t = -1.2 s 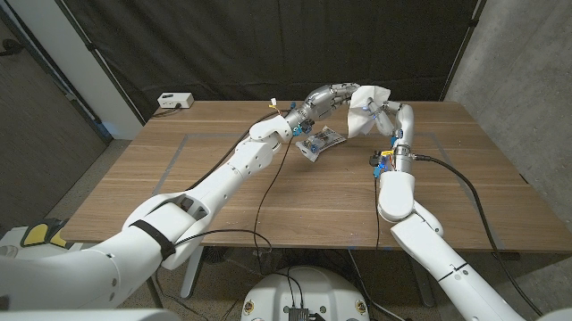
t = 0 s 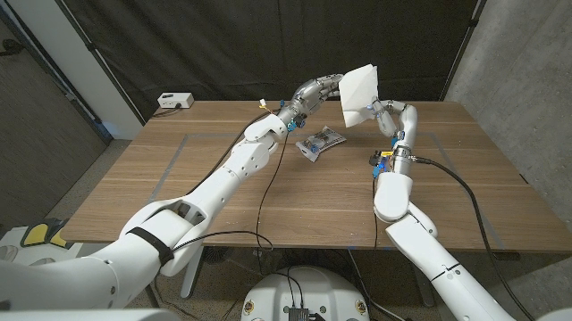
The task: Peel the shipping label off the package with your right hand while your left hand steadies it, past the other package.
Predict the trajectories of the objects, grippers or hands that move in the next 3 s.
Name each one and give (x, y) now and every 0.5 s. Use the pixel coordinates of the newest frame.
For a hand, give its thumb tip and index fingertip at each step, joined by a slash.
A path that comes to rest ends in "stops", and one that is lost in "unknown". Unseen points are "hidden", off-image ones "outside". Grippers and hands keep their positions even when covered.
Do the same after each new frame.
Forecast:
white paper shipping label: (359, 93) (356, 88) (353, 86) (349, 88) (344, 90) (333, 95) (327, 98)
left robot hand: (349, 89)/(351, 80) (342, 87)/(344, 79) (337, 86)/(338, 77) (334, 86)/(335, 77) (331, 86)/(333, 76) (324, 88)/(327, 79) (320, 89)/(324, 80)
right robot hand: (373, 99)/(375, 103) (374, 98)/(376, 102) (375, 97)/(377, 100) (376, 95)/(377, 97) (376, 93)/(378, 95) (387, 91)/(378, 95) (393, 90)/(378, 95)

